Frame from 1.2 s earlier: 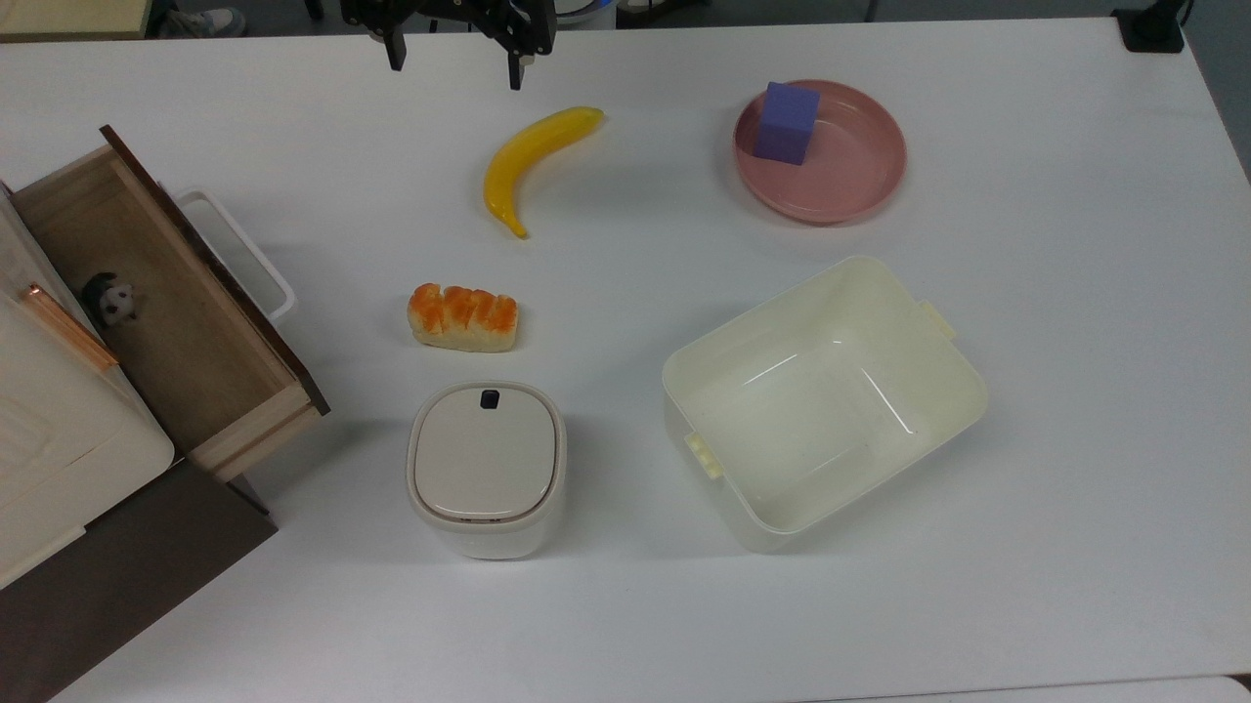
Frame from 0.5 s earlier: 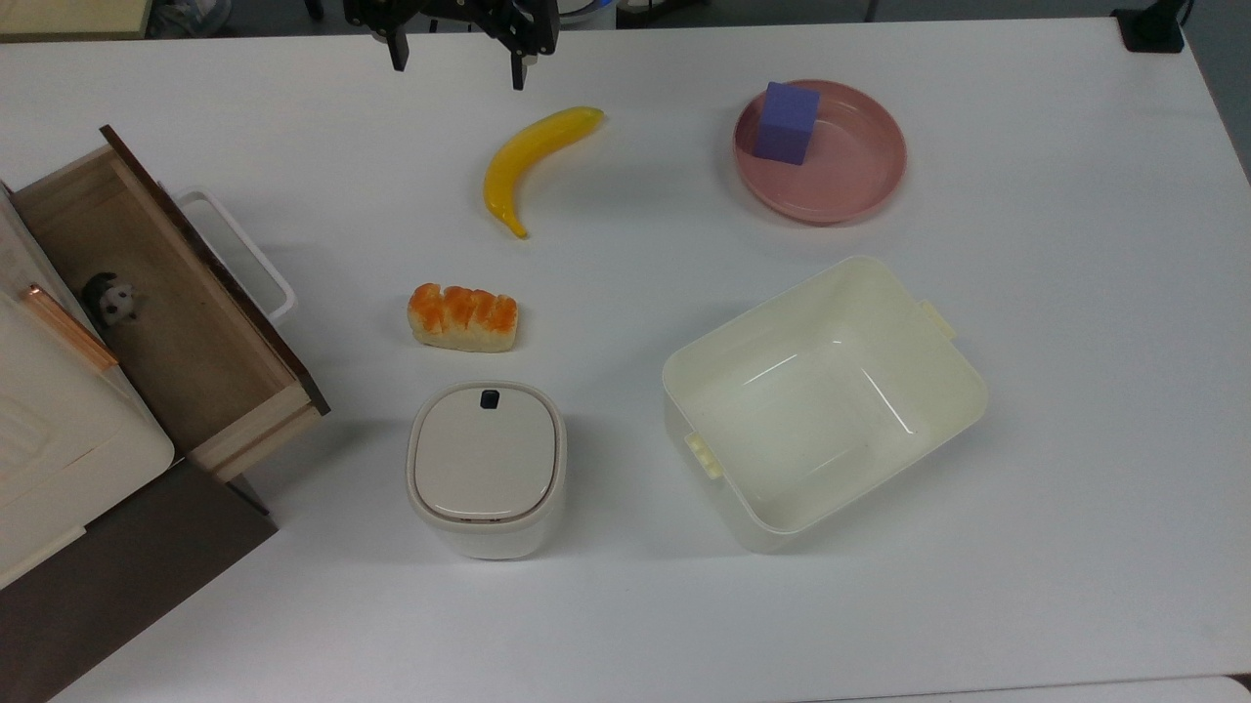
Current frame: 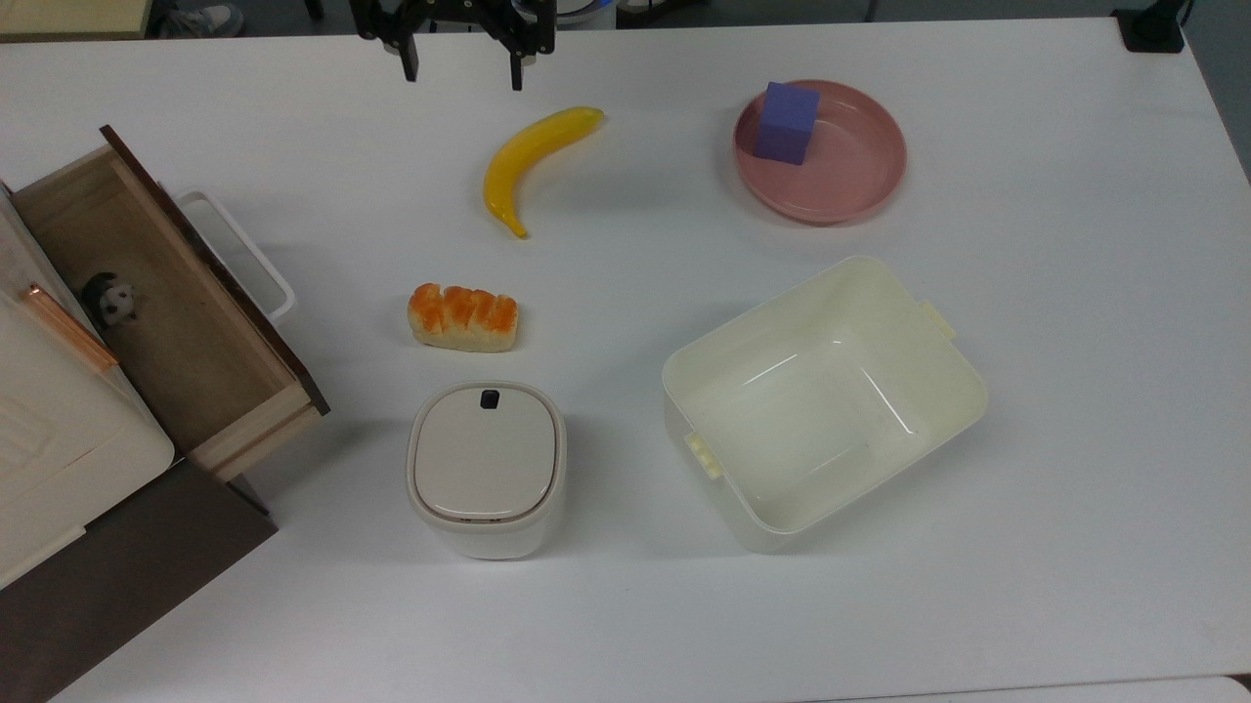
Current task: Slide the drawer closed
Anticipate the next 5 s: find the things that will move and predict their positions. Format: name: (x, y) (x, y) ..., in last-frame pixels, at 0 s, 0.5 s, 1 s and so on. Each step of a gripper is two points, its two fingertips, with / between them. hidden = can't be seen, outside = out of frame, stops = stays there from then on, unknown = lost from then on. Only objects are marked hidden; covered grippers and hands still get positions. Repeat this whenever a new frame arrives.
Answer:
wooden drawer with white handle: (145, 320) (145, 320) (145, 320) (145, 320) (144, 321) (136, 326) (105, 344) (56, 376) (42, 385) stops
gripper: (417, 72)/(515, 79) (474, 95)/(476, 95) (443, 120)/(444, 120) (380, 219)/(381, 219) (319, 266)/(319, 267) (269, 262)/(270, 263) (232, 279)/(233, 280) (171, 297)/(171, 298) (153, 309)/(154, 309) (183, 317)/(184, 317) (339, 271)/(340, 271)

